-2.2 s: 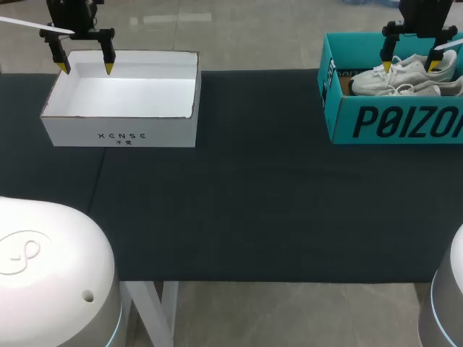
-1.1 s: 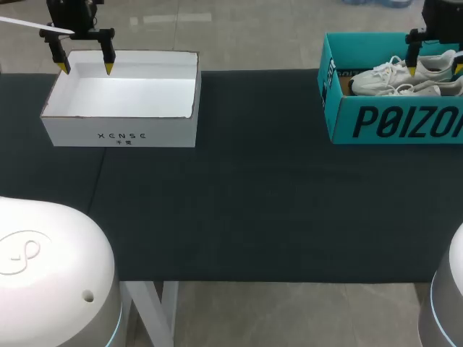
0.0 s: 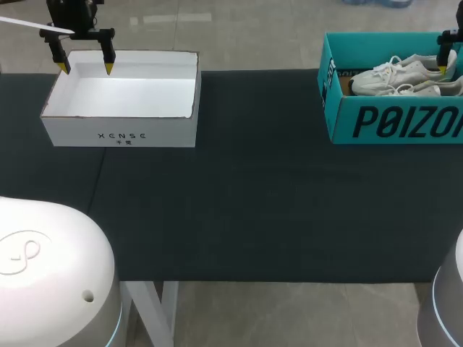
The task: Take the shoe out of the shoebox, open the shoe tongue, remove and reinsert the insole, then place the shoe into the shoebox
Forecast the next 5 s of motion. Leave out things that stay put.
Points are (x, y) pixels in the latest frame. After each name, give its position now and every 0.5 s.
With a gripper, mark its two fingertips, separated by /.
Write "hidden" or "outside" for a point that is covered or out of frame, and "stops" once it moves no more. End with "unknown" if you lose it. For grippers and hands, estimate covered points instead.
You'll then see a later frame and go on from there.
white sneaker: (414, 100) (414, 100) (414, 100) (414, 100) (415, 100) (411, 100) (413, 95) (418, 88) (420, 69) (368, 57) (317, 44)
right gripper: (443, 75)/(462, 73) (444, 81)/(462, 79) (445, 86)/(462, 85) (442, 96)/(462, 95) (444, 99)/(462, 98) (454, 100)/(462, 99) (459, 93)/(462, 93) (462, 84)/(462, 84) (462, 59)/(462, 59) (420, 49)/(422, 50) (376, 40)/(381, 40)

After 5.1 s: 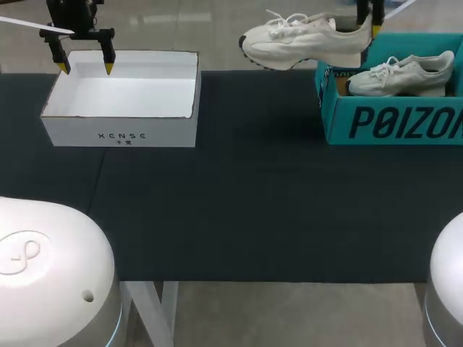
white sneaker: (307, 41) (278, 74) (255, 108) (255, 148) (266, 192) (281, 173) (275, 158) (266, 163) (260, 167) (265, 175) (268, 174)
right gripper: (367, 38)/(373, 38) (339, 74)/(344, 75) (315, 111)/(320, 112) (315, 146)/(320, 148) (325, 187)/(331, 189) (339, 163)/(344, 165) (332, 153)/(337, 155) (323, 158)/(328, 160) (317, 166)/(322, 167) (322, 173)/(328, 175) (303, 152)/(338, 160)

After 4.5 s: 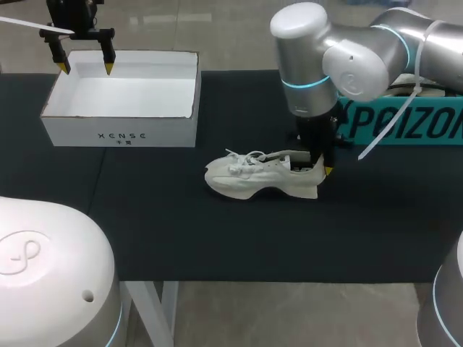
right gripper: (322, 173)/(328, 175) (303, 152)/(338, 160) (320, 127)/(363, 124) (326, 119)/(367, 114) (329, 116)/(367, 111) (327, 120)/(358, 103) (328, 124)/(354, 97) (330, 125)/(355, 95) (335, 120)/(356, 90) (341, 117)/(356, 88) (344, 147)/(352, 117)

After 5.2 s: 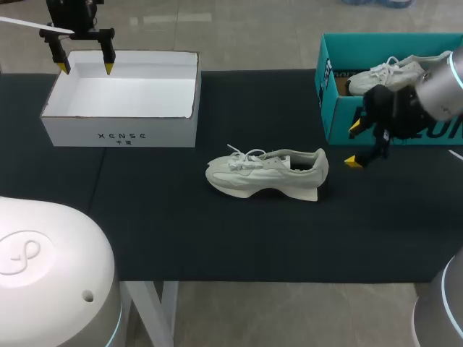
left gripper: (68, 74)/(109, 74) (68, 74)/(109, 74) (68, 74)/(109, 74) (68, 74)/(109, 74) (68, 74)/(109, 74) (68, 74)/(109, 74) (68, 74)/(109, 74) (68, 74)/(109, 74) (80, 82)/(121, 79) (120, 103)/(161, 102) (165, 127)/(207, 129)
right gripper: (344, 161)/(349, 131) (334, 179)/(339, 147) (331, 185)/(333, 154) (325, 186)/(327, 156) (319, 183)/(322, 154) (310, 186)/(313, 158) (307, 184)/(310, 159) stops

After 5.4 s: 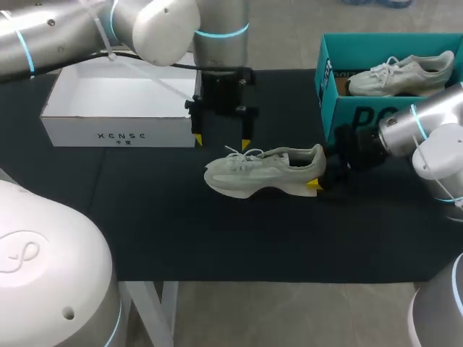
left gripper: (202, 145)/(243, 150) (225, 147)/(266, 152) (248, 148)/(289, 155) (254, 148)/(293, 156) (254, 152)/(291, 162) (256, 152)/(285, 160) (257, 149)/(273, 153) (258, 146)/(261, 146) (229, 134)/(233, 134) (208, 145)/(212, 145) (205, 134)/(229, 139)

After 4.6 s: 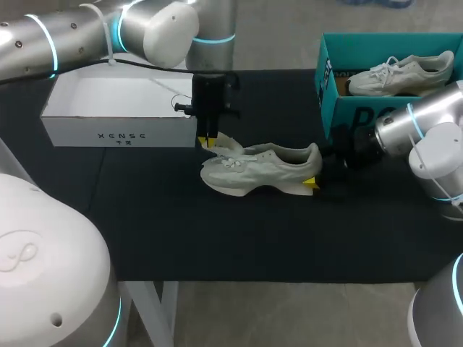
left gripper: (205, 148)/(208, 149) (205, 131)/(234, 136) (223, 138)/(245, 139) (241, 145)/(255, 141) (256, 151)/(265, 144) (268, 155)/(273, 147) (281, 160)/(282, 156) (284, 163)/(285, 160) (281, 167)/(283, 164) (276, 172)/(278, 168) (271, 176)/(273, 171)

